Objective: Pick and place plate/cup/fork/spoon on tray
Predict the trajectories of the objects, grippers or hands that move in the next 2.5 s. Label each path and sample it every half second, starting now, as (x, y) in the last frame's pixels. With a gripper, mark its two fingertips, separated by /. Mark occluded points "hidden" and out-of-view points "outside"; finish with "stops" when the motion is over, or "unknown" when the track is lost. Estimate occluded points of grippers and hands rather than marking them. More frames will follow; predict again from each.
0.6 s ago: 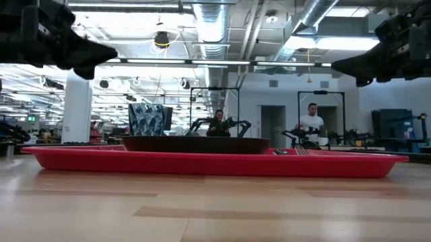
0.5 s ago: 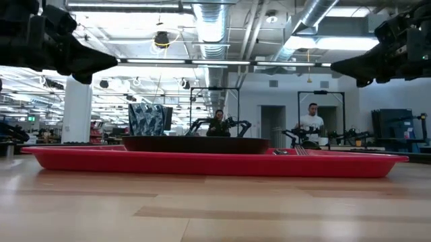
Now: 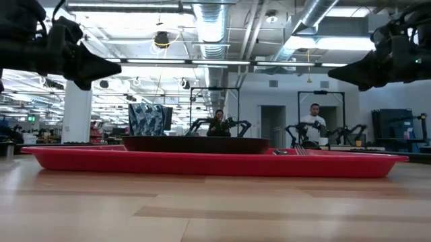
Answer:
robot's left gripper: (119, 68)/(119, 67) (122, 81)/(121, 79) stops

